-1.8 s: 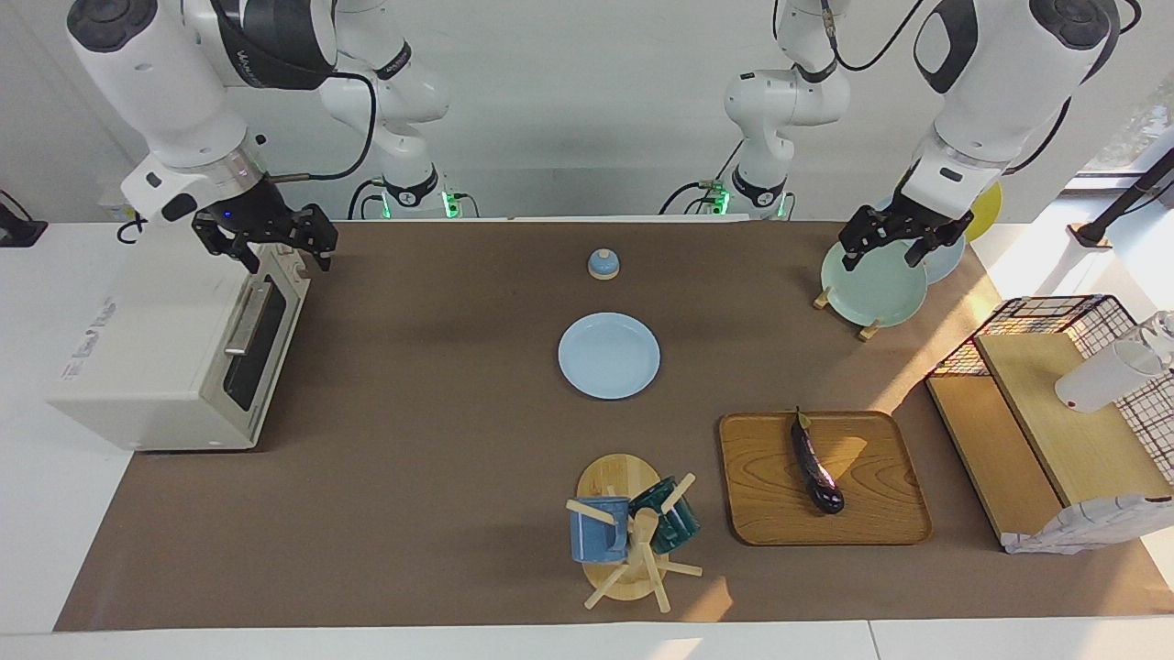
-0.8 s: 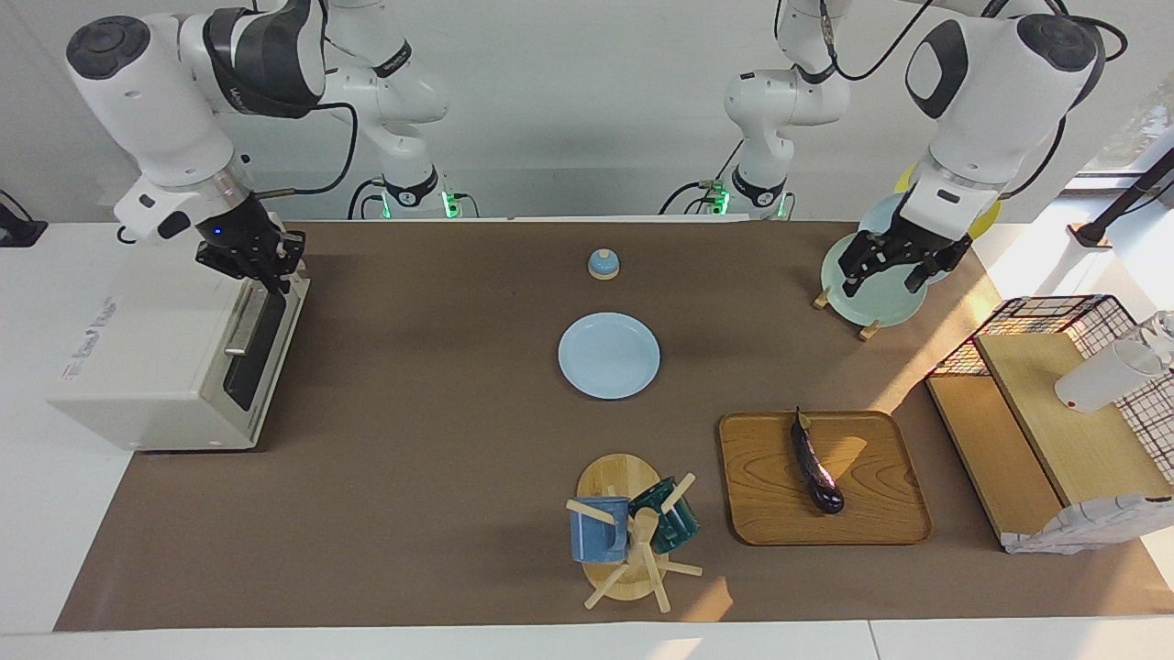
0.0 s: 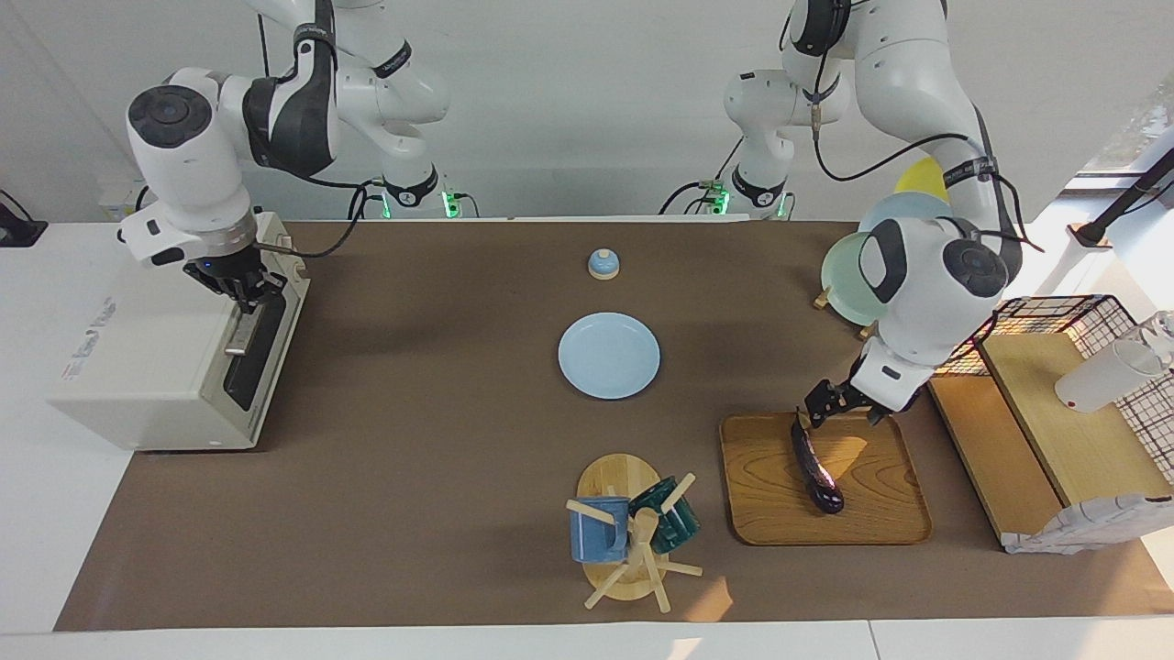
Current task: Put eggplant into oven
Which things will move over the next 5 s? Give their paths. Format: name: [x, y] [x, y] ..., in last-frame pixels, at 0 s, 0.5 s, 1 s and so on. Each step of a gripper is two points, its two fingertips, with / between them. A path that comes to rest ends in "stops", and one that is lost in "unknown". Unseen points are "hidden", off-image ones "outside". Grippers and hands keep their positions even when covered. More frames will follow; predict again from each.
purple eggplant: [816, 467] [816, 467] [818, 467] [804, 447] [736, 410] [643, 373] [617, 362] [598, 358] stops
oven door with glass window: [255, 345] [260, 346] [277, 351] [302, 361] [316, 369] stops
robot's left gripper: [802, 456]/[852, 453] [793, 460]/[840, 458] [804, 462]/[819, 462] [799, 437]/[815, 437] [684, 387]/[700, 387] [613, 365]/[628, 365] [607, 363]/[622, 363] [615, 361]/[663, 361] [732, 367]/[785, 364] [814, 331]/[871, 329] [822, 295]/[877, 293]
robot's right gripper: [254, 314]/[254, 314] [261, 317]/[261, 317] [313, 333]/[314, 333] [357, 369]/[358, 369] [369, 382]/[369, 382] [371, 384]/[372, 384] [407, 384]/[411, 384] [394, 364]/[440, 366] [499, 343]/[554, 342] [620, 359]/[670, 362] [627, 356]/[665, 357]

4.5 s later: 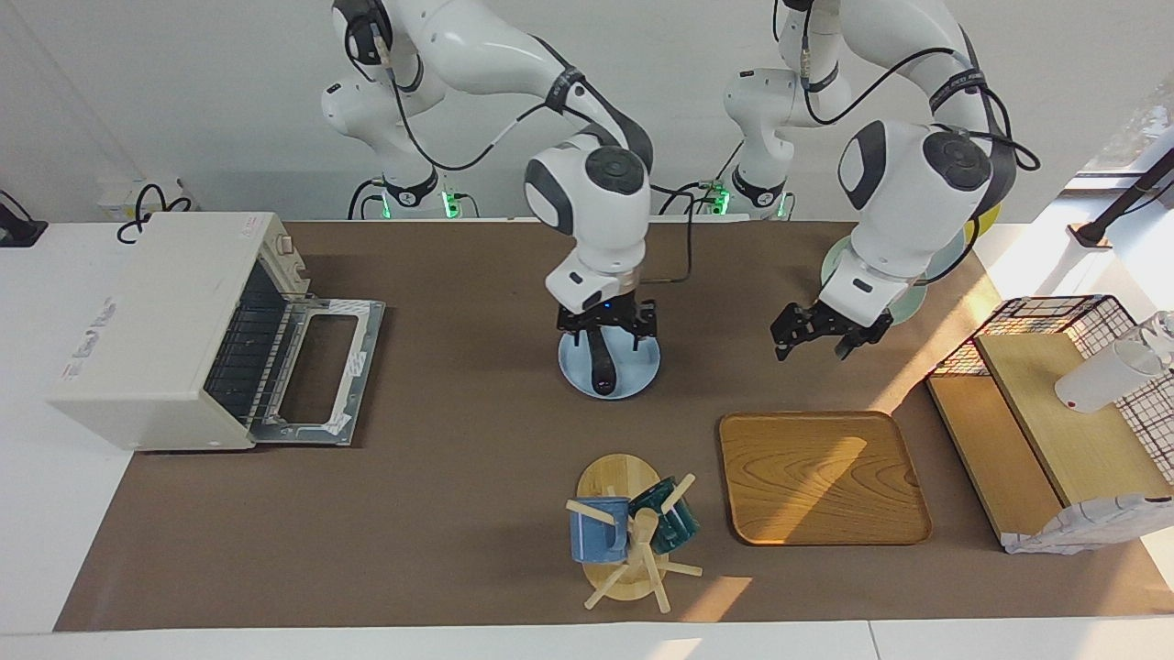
purple eggplant: [602, 358] [602, 358] [602, 358] [594, 349] [560, 353] [456, 359] [328, 336] [282, 329] [227, 341] [242, 340] [270, 332]
light blue plate: [609, 356] [609, 356] [609, 356] [601, 349] [574, 353] [471, 359] [347, 335] [302, 329] [251, 339] [259, 339] [266, 339]
robot's left gripper: [817, 327]/[874, 325] [820, 294]/[876, 292] [821, 288]/[877, 286] [825, 279]/[883, 277] [834, 270]/[894, 268] stops
robot's right gripper: [620, 359]/[670, 363] [627, 355]/[665, 356] [635, 350]/[668, 350] [641, 351]/[651, 351] [624, 347]/[626, 347] [539, 353]/[540, 353] [394, 324]/[395, 324] [303, 321]/[304, 322] [302, 335]/[303, 335] [301, 337]/[320, 336] [392, 360]/[392, 360]

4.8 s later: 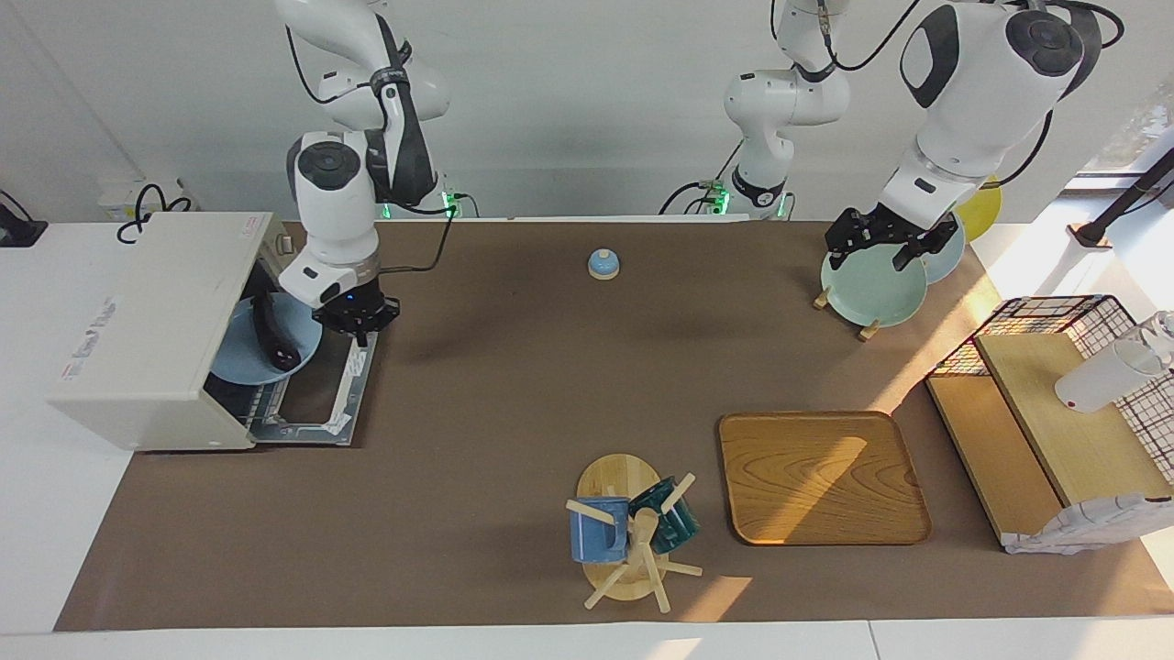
purple eggplant: [272, 332] [267, 333] [262, 334] [256, 332] [238, 332] hidden hidden hidden hidden hidden hidden
light blue plate: [266, 339] [266, 339] [266, 339] [257, 336] [236, 334] [224, 335] stops
oven door with glass window: [319, 370] [319, 370] [319, 370] [308, 363] [278, 350] [256, 345] stops
robot's right gripper: [363, 344]/[364, 344] [391, 375]/[392, 375] [374, 370]/[374, 370] [359, 360]/[359, 360] [272, 328]/[273, 328] [251, 311]/[251, 311] [260, 276]/[277, 275] [250, 280]/[314, 275] [259, 275]/[322, 272] [247, 278]/[312, 277] [246, 277]/[311, 276]

